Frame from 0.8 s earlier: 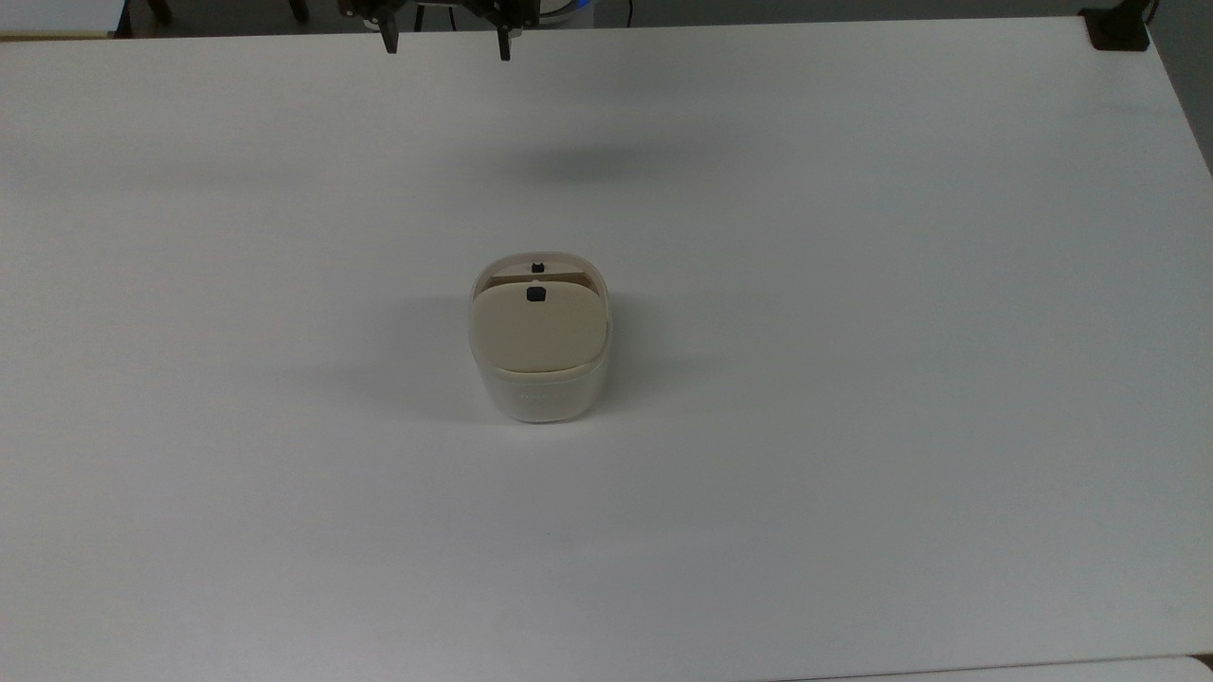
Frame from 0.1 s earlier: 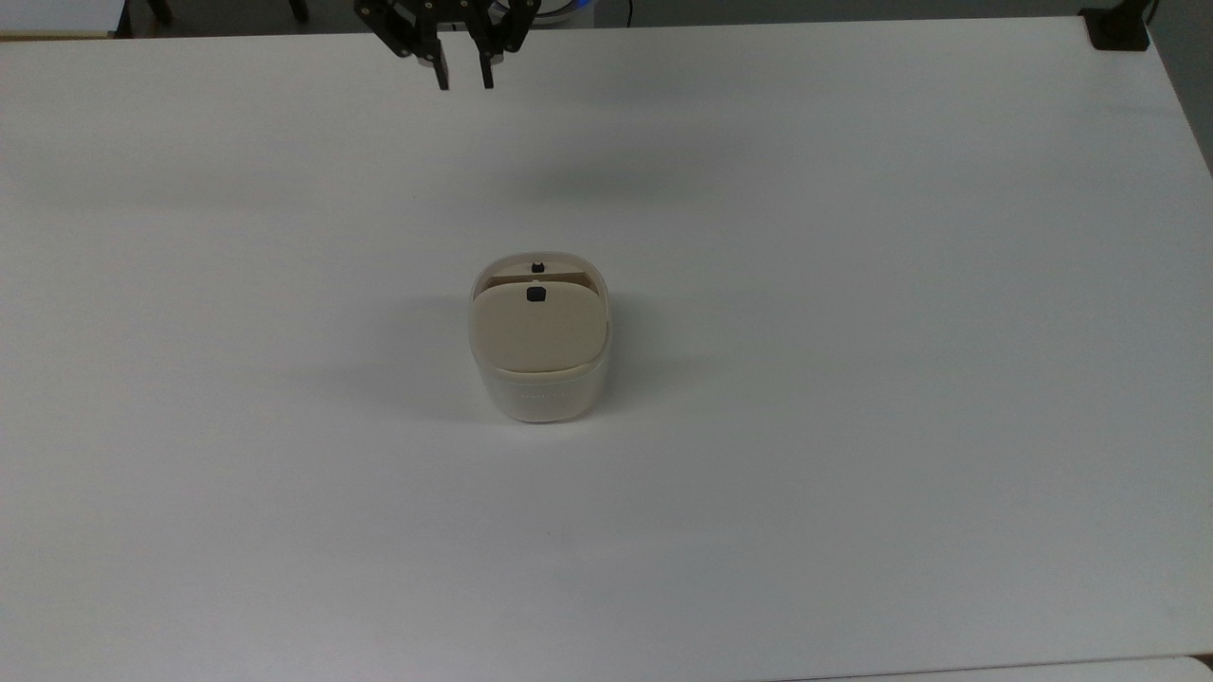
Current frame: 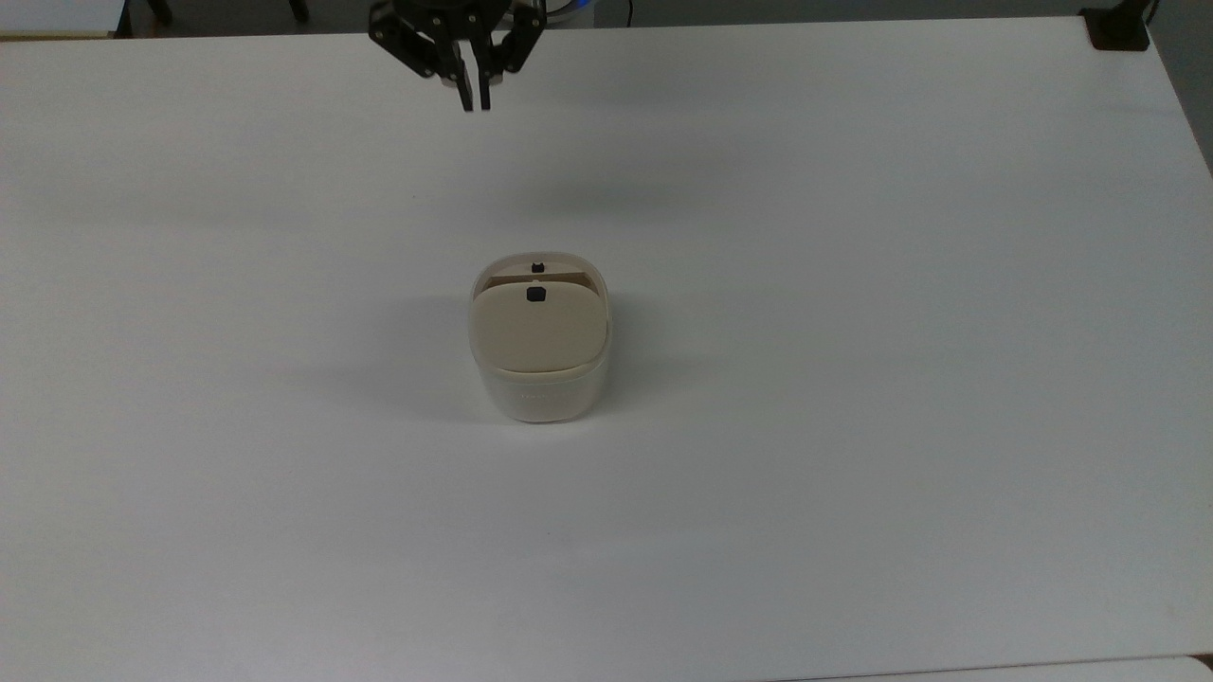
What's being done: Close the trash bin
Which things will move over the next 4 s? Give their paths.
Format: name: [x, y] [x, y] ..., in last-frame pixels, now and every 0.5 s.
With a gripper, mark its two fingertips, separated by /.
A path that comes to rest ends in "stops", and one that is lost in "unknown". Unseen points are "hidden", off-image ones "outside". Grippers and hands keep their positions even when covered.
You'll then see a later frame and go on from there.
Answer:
gripper: [472, 112]/[489, 111] [488, 239]/[489, 239] [546, 336]/[547, 336] [546, 292]/[547, 292] [544, 287]/[545, 287] [544, 290]/[545, 290] [539, 275]/[541, 275] [443, 89]/[513, 87] [401, 63]/[501, 73]

